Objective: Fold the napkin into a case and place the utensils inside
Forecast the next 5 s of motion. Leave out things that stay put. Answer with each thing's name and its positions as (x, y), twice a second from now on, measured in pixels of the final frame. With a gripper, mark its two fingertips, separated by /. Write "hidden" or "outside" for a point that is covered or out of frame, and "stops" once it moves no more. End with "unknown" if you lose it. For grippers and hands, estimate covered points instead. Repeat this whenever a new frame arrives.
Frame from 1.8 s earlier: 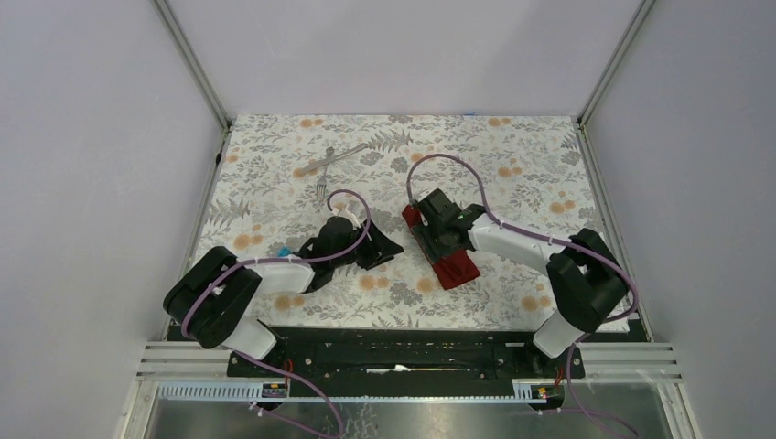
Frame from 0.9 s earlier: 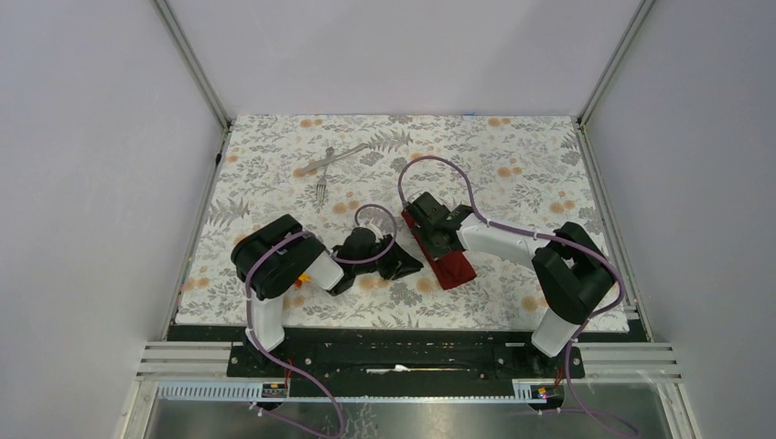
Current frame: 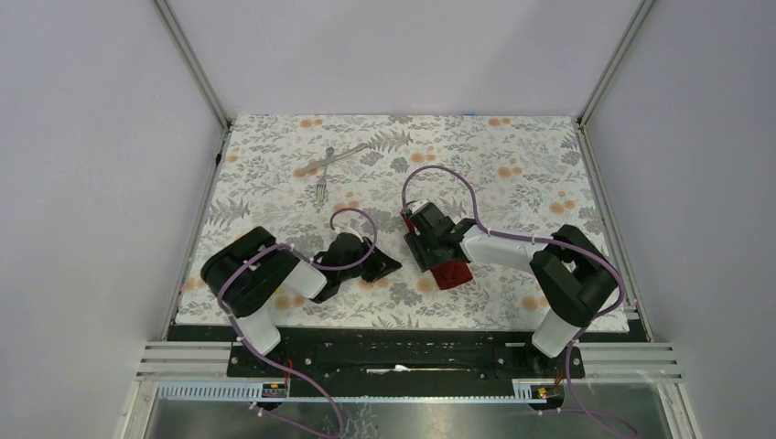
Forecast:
dark red napkin: (436, 249) (437, 246) (415, 249) (395, 254) (413, 246) (422, 243) stops
robot's left gripper: (401, 264)/(401, 264) (380, 251)/(381, 250) (364, 241)/(366, 240) (352, 241)/(354, 239) (360, 243)/(364, 240) (413, 217)/(415, 216) (423, 211)/(426, 209) (419, 204)/(423, 202) (417, 210)/(420, 208) (417, 210)/(420, 208) (403, 183)/(415, 178)
robot's right gripper: (422, 264)/(437, 255) (425, 259)/(434, 254) (423, 258)/(423, 258) (391, 255)/(391, 255) (424, 241)/(426, 245) (430, 246)/(437, 247) (432, 272)/(438, 274) (404, 242)/(411, 248) (411, 257)/(417, 264) (418, 272)/(427, 278) (403, 281)/(410, 280)

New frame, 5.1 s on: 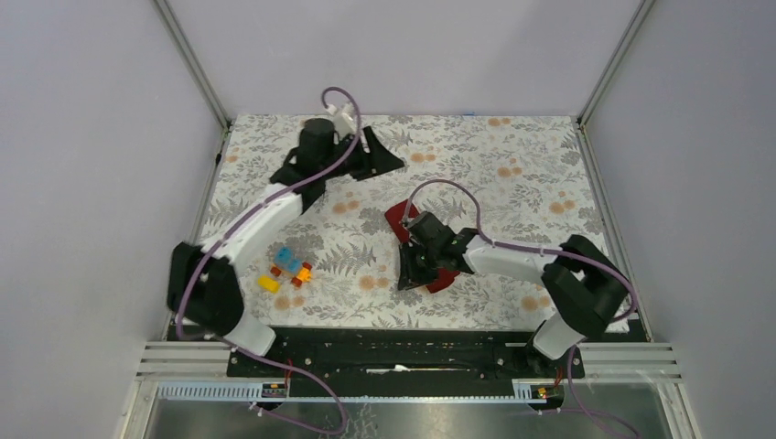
dark red napkin: (421, 245) (442, 228) (451, 221) (450, 223) (474, 241) (477, 243) (492, 239) (509, 233) (511, 232) (512, 232) (521, 236)
robot's left gripper: (391, 168)/(403, 163) (372, 213)/(381, 210) (362, 231)/(370, 231) (357, 245)/(366, 246) stops
robot's right gripper: (399, 287)/(405, 286) (446, 254)/(460, 259) (458, 185)/(486, 191) (416, 230)/(421, 230) (465, 272)/(483, 273) (455, 261)/(479, 258) (473, 266)/(495, 259) (529, 258)/(557, 251) (526, 240)/(542, 243) (552, 261)/(556, 262) (549, 245)/(558, 247)

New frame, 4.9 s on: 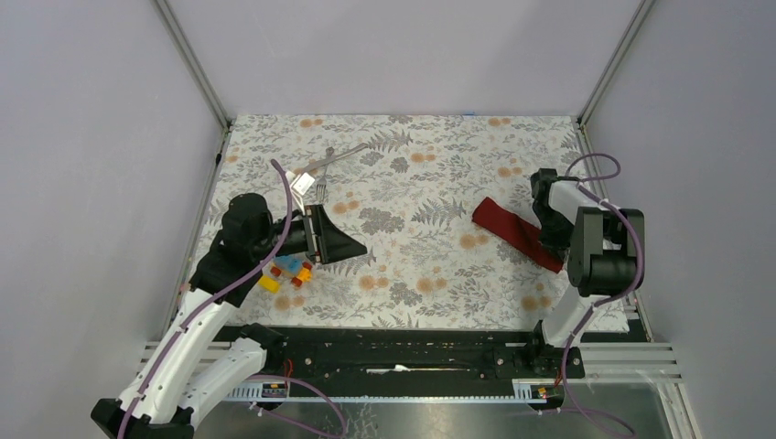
dark red napkin: (519, 235) (529, 237) (535, 238) hidden hidden (535, 238) stops
silver knife: (336, 158) (336, 158) (336, 158) hidden hidden hidden (336, 158) (336, 158) (336, 157) (338, 164) (356, 181)
robot's left gripper: (360, 245)/(367, 247) (361, 241)/(369, 242) (361, 234)/(371, 234) (333, 207)/(358, 203) (336, 161)/(358, 154) (339, 174)/(348, 151) (334, 175)/(333, 149) (331, 168)/(329, 154) (327, 158)/(327, 158) (327, 168)/(327, 168) (345, 172)/(345, 172)
robot's right gripper: (559, 258)/(565, 260) (547, 244)/(550, 245) (556, 246)/(562, 249) (447, 235)/(472, 236) (440, 255)/(462, 254) (442, 263)/(464, 262) (443, 262)/(465, 261) (444, 261)/(467, 260) stops

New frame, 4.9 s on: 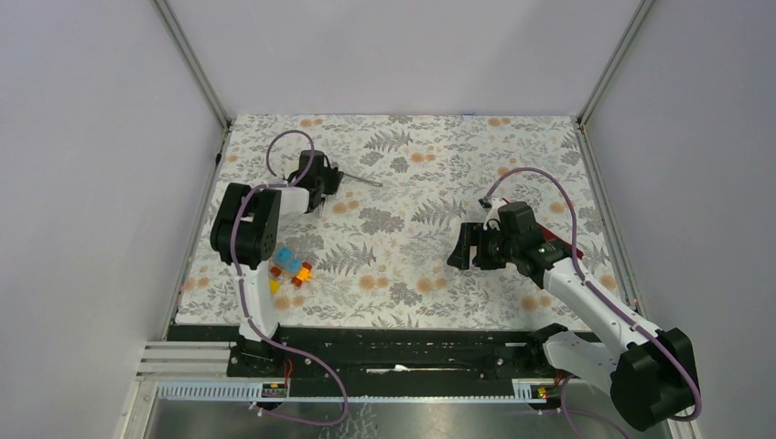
silver knife: (349, 176) (388, 201) (415, 223) (418, 233) (418, 236) (417, 236) (433, 228) (468, 218) (503, 211) (506, 216) (506, 219)
robot's left gripper: (341, 173)/(341, 173) (371, 160)/(371, 160) (413, 222)/(413, 222) (416, 228)/(416, 228) (416, 231)/(416, 231) (416, 231)/(416, 231) (411, 227)/(418, 227) (391, 239)/(398, 241) (382, 249)/(389, 253) stops
robot's right gripper: (448, 261)/(472, 260) (442, 239)/(465, 238) (410, 204)/(432, 204) (411, 211)/(428, 211) (411, 216)/(423, 215) (410, 219)/(419, 219) (419, 216)/(426, 214) (468, 195)/(474, 190) (482, 200)/(486, 194) (488, 204)/(491, 198) (488, 210)/(491, 205)

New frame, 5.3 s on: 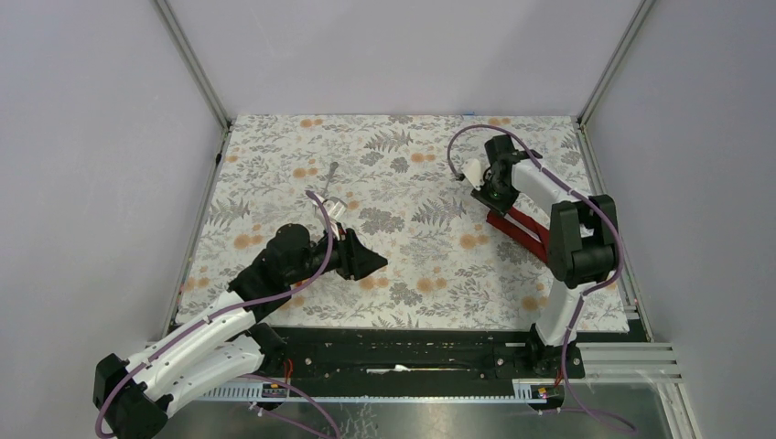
silver knife: (510, 219) (516, 220) (519, 219) (521, 221) (524, 222) (526, 223) (527, 226) hidden hidden hidden hidden
silver fork: (326, 188) (326, 188) (326, 188) (326, 188) (326, 188) (326, 188) (326, 188) (326, 188) (326, 188) (326, 188) (332, 172)
robot's left gripper: (379, 255)/(387, 259) (379, 256)/(387, 260) (379, 256)/(387, 260) (379, 255)/(387, 260) (379, 255)/(387, 260) (379, 255)/(388, 260) (375, 253)/(387, 258) (328, 221)/(356, 216) (319, 184)/(341, 184) (323, 182)/(332, 183) (332, 181)/(332, 181)
robot's right gripper: (499, 215)/(502, 210) (509, 221)/(512, 215) (518, 220)/(521, 214) (521, 227)/(524, 222) (526, 228)/(530, 223) (528, 227)/(532, 222) (515, 214)/(542, 194) (459, 231)/(489, 233) (455, 251)/(479, 248) (455, 258)/(478, 254) (451, 251)/(475, 257)

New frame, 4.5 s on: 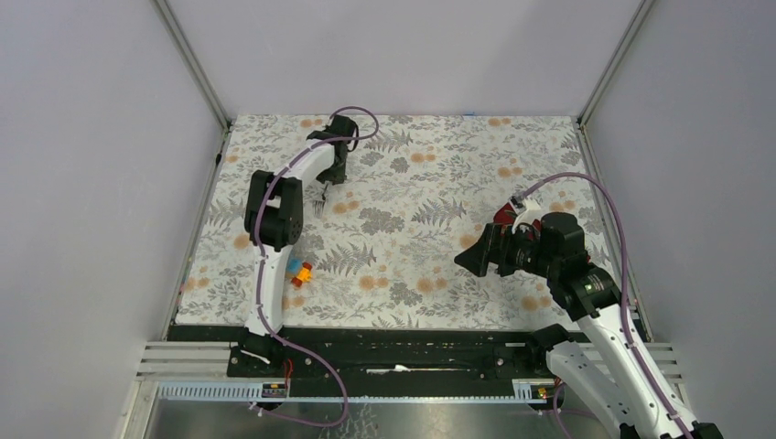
silver fork: (326, 188) (333, 171) (339, 153) (336, 159) (333, 162) (348, 159) (403, 187) (446, 252) (439, 268) (435, 261) (431, 253)
robot's left gripper: (323, 183)/(331, 183) (333, 180)/(333, 180) (343, 146)/(343, 146) (336, 151)/(336, 151) (333, 152)/(333, 152) (328, 151)/(334, 156) (342, 208)/(360, 227) (388, 238)/(394, 245) (422, 253)/(424, 258) (436, 248)/(436, 248) (426, 229)/(426, 229)
robot's right gripper: (455, 258)/(479, 254) (450, 250)/(474, 258) (404, 196)/(406, 222) (350, 178)/(343, 196) (356, 170)/(351, 178) (352, 171)/(352, 171) (436, 154)/(436, 154) (433, 218)/(433, 218) (424, 230)/(424, 230) (422, 234)/(422, 232) (412, 217)/(437, 207)

